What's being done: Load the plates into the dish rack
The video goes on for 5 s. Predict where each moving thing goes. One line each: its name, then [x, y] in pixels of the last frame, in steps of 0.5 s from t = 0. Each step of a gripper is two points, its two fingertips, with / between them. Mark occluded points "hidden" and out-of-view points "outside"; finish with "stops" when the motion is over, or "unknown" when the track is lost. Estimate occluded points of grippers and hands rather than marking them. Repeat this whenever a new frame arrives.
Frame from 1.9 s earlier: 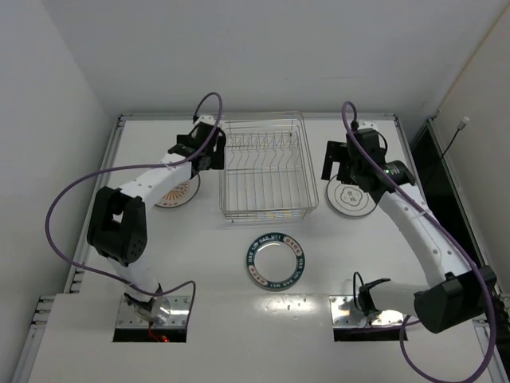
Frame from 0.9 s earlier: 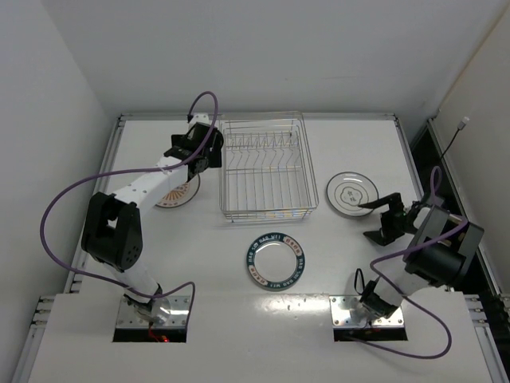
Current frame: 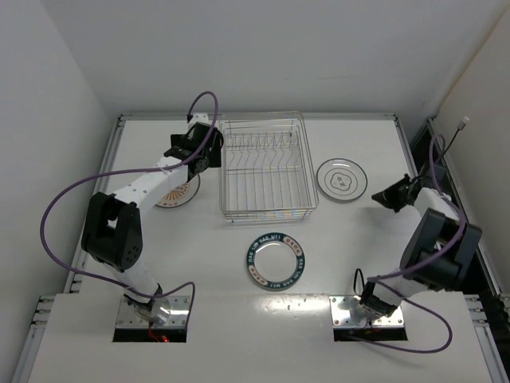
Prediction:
white plate with thin dark rim: [342, 180] [342, 180] [342, 180] [335, 179] [326, 175] [340, 147] [320, 119] [300, 135] [293, 137] [289, 142] [288, 143]
robot's right gripper: [373, 196]/[373, 196] [366, 186]/[372, 198] [362, 176]/[368, 186] [355, 175]/[360, 181] [345, 183]/[345, 184] [360, 166]/[360, 166] [343, 115]/[343, 115] [316, 129]/[316, 129] [306, 128]/[306, 128] [292, 138]/[301, 137] [314, 157]/[342, 158]

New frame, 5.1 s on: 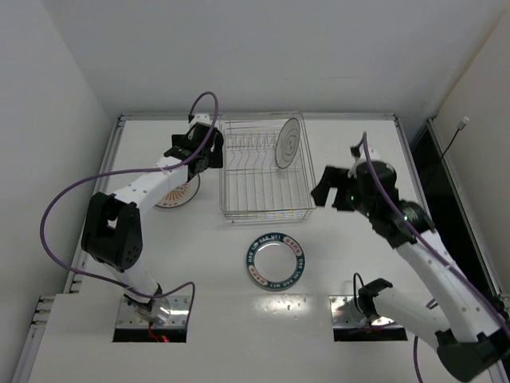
plate with green lettered rim: [276, 261] [276, 261] [276, 261] [276, 261] [276, 261] [276, 261] [276, 261] [278, 261] [287, 254] [294, 242] [287, 218]
robot's left gripper: [185, 160]/[212, 159] [186, 160]/[214, 160] [187, 160]/[214, 160] [188, 160]/[216, 160] [201, 189]/[224, 190] [223, 261]/[236, 254] [249, 273]/[257, 264] [259, 271]/[264, 266] [262, 270]/[262, 270] [271, 237]/[271, 237] [263, 230]/[263, 230]
robot's right gripper: [312, 192]/[337, 194] [299, 255]/[317, 266] [293, 254]/[305, 260] [293, 251]/[299, 253] [291, 236]/[305, 239] [293, 231]/[306, 231] [290, 219]/[303, 217] [292, 220]/[305, 217] [293, 222]/[307, 220] [297, 224]/[311, 221] [302, 221]/[319, 219]

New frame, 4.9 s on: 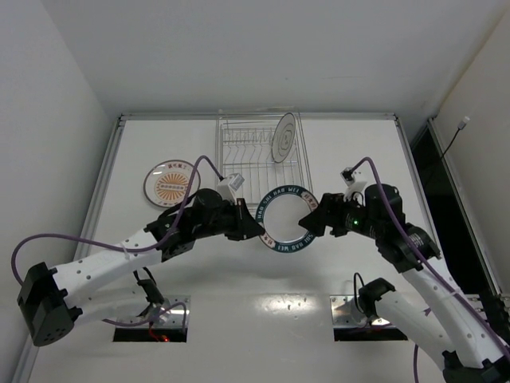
plate with green lettered rim: [288, 219] [283, 212] [284, 209] [280, 202] [284, 179] [301, 131] [286, 126] [277, 132] [275, 137] stops
robot's left gripper: [264, 230]/[264, 230] [256, 223]/[256, 223] [258, 222]/[258, 222] [256, 219]/[256, 219] [233, 210]/[250, 211] [206, 205]/[229, 205] [201, 207]/[225, 206] [200, 207]/[226, 207] [189, 201]/[218, 198] [167, 184]/[197, 180] [154, 178]/[182, 180]
robot's right gripper: [300, 221]/[316, 219] [305, 218]/[323, 217] [298, 218]/[308, 216] [298, 212]/[298, 212] [301, 189]/[301, 189] [315, 139]/[315, 139] [295, 128]/[296, 128] [287, 133]/[287, 133] [276, 142]/[283, 142] [280, 135]/[299, 136] [294, 146]/[315, 147]

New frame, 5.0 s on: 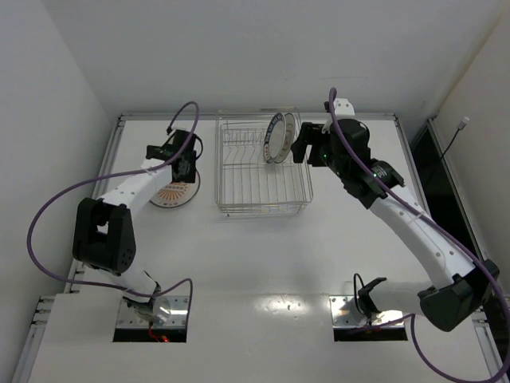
plate with orange sunburst: [172, 184] [172, 184] [171, 181] [172, 184] [172, 184] [172, 184] [158, 180] [154, 185] [163, 168] [188, 138] [252, 109]
robot's left gripper: [154, 177]/[182, 178] [164, 191]/[188, 198] [166, 191]/[185, 200] [166, 189]/[183, 197] [167, 188]/[185, 197] [174, 198]/[189, 206] [179, 195]/[181, 196] [177, 196]/[178, 196] [179, 171]/[179, 171] [196, 122]/[196, 122] [251, 103]/[251, 103]
robot's right gripper: [293, 145]/[314, 146] [293, 154]/[313, 154] [299, 158]/[321, 156] [303, 158]/[327, 156] [303, 159]/[327, 156] [303, 160]/[327, 157] [306, 160]/[330, 157] [307, 158]/[332, 155] [308, 158]/[333, 155] [323, 144]/[352, 143] [325, 151]/[356, 150]

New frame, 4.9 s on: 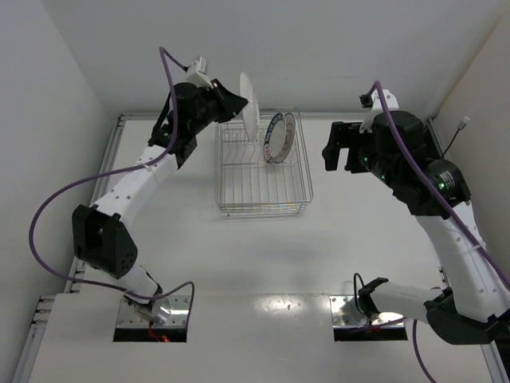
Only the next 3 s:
plate with orange sunburst: [249, 107] [261, 119] [260, 128] [261, 134] [265, 136] stops
robot's left gripper: [245, 100]/[245, 100] [260, 112]/[260, 112] [257, 112]/[257, 112] [259, 127]/[259, 127] [266, 124]/[280, 119] [264, 132]/[282, 130] [234, 152]/[259, 152]
robot's right gripper: [325, 151]/[356, 149] [333, 155]/[366, 153] [338, 158]/[372, 157] [340, 160]/[374, 159] [339, 161]/[373, 160] [340, 163]/[373, 162] [314, 163]/[347, 160]

